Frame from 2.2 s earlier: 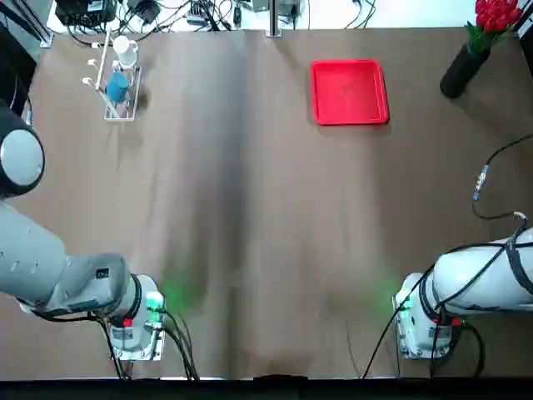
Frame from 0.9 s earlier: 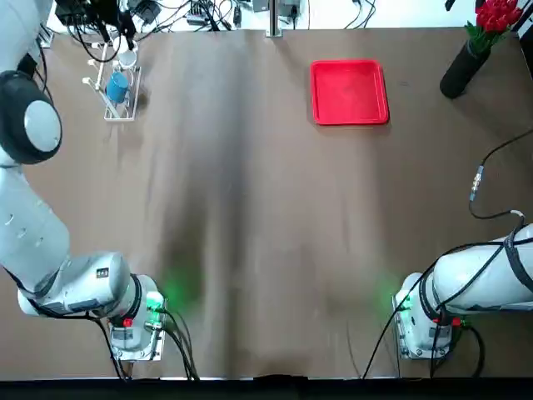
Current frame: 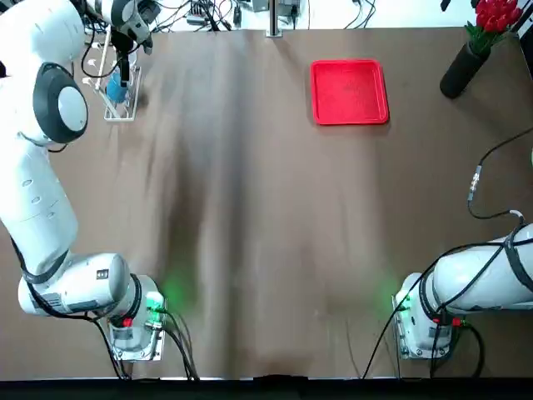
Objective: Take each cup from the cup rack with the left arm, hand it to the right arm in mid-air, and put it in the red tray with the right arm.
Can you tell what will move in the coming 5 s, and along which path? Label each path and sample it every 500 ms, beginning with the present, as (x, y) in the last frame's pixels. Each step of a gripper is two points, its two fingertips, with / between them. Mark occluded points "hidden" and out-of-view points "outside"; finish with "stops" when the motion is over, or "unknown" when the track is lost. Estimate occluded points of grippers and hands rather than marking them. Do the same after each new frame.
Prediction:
blue cup: (117, 87) (117, 87) (117, 87) (117, 87) (117, 88) (117, 87) (117, 82) (116, 72) (133, 64) (180, 58) (226, 52)
left gripper: (125, 86)/(122, 76) (124, 89)/(122, 79) (122, 92)/(121, 82) (122, 93)/(121, 83) (122, 94)/(121, 87) (122, 93)/(121, 88) (121, 88)/(120, 83) (120, 78)/(119, 73) (135, 69)/(137, 63) (176, 59)/(182, 52) (217, 50)/(228, 41)

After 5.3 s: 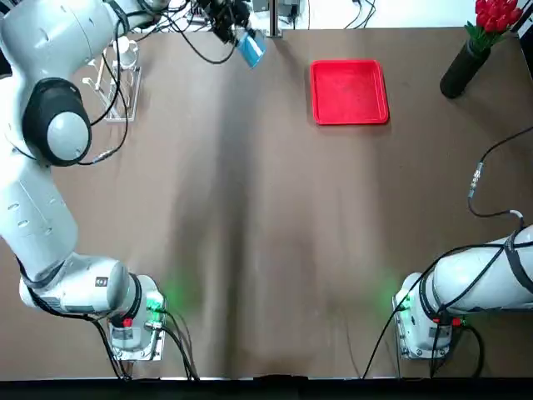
blue cup: (251, 48) (286, 11) hidden hidden hidden hidden hidden hidden hidden hidden hidden
left gripper: (238, 45)/(252, 35) (274, 18)/(277, 5) outside outside outside outside outside outside outside outside outside
right gripper: outside outside outside (430, 7)/(431, 3) (411, 11)/(413, 6) (383, 16)/(385, 11) (352, 11)/(354, 6) outside outside outside outside

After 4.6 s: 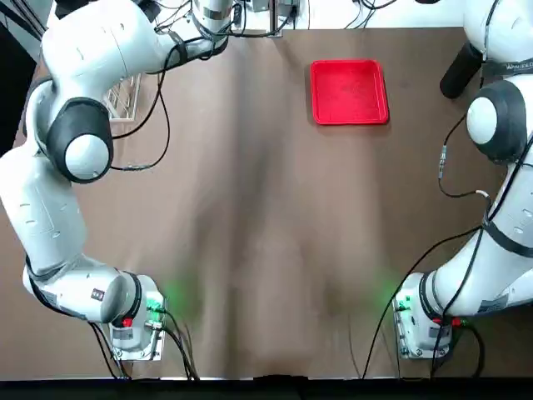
blue cup: hidden hidden hidden hidden (318, 5) (328, 26) (338, 45) (348, 51) (356, 52) (365, 55) (367, 58)
left gripper: outside outside outside outside outside (224, 27)/(235, 19) (193, 47)/(209, 30) (147, 40)/(166, 40) (131, 37)/(144, 41) (129, 47)/(133, 48) (127, 55)/(130, 52)
right gripper: outside outside outside outside outside (331, 19)/(331, 15) (340, 41)/(338, 38) (351, 53)/(348, 50) (358, 57)/(356, 55) (368, 61)/(366, 60) (372, 64)/(369, 63)

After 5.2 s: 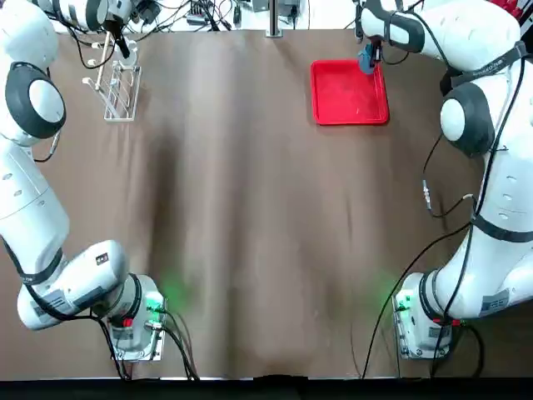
blue cup: (368, 60) (370, 73) (369, 82) stops
white cup: (126, 52) (126, 52) (126, 52) (126, 52) (126, 52) (125, 49) (124, 46) (120, 36) (115, 21) (138, 26) (184, 20)
left gripper: (126, 57)/(128, 54) (125, 60)/(128, 57) (127, 62)/(129, 58) (127, 62)/(129, 58) (127, 60)/(129, 57) (126, 58)/(128, 55) (125, 56)/(127, 53) (120, 46)/(123, 43) (117, 28)/(120, 26) (139, 29)/(142, 27) (181, 18)/(184, 15)
right gripper: (373, 66)/(371, 65) (377, 79)/(375, 78) (376, 87)/(373, 86) (377, 90)/(372, 86) (378, 89)/(372, 82) (390, 59)/(386, 53) (402, 29)/(399, 24) (411, 8)/(408, 5) outside outside outside

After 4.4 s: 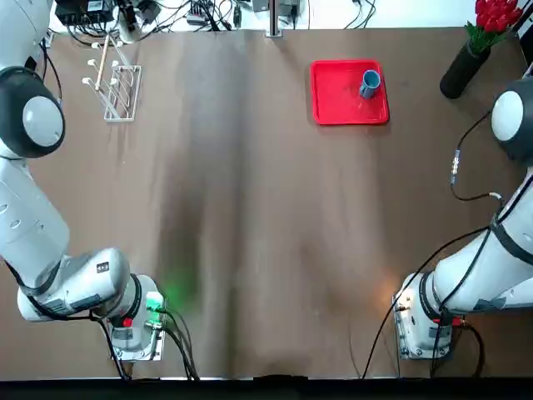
white cup: (129, 27) (174, 21) (220, 15) hidden hidden hidden hidden hidden hidden hidden hidden
left gripper: (131, 32)/(133, 29) (173, 20)/(176, 17) (215, 8)/(218, 6) outside outside outside outside outside outside outside outside

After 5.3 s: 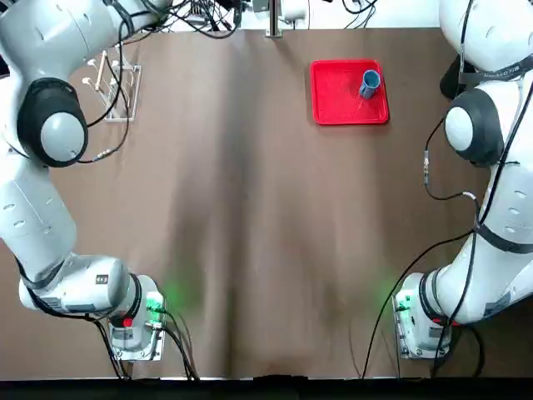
white cup: (293, 7) (314, 30) (335, 52) (338, 58) (340, 65) (342, 72) (341, 81) (340, 86) stops
right gripper: outside outside (341, 47)/(338, 43) (342, 55)/(340, 52) (343, 64)/(341, 61) (343, 73)/(342, 71) (342, 82)/(340, 80) (340, 89)/(338, 84) (338, 89)/(337, 83) (350, 72)/(349, 66) (370, 49)/(368, 43)

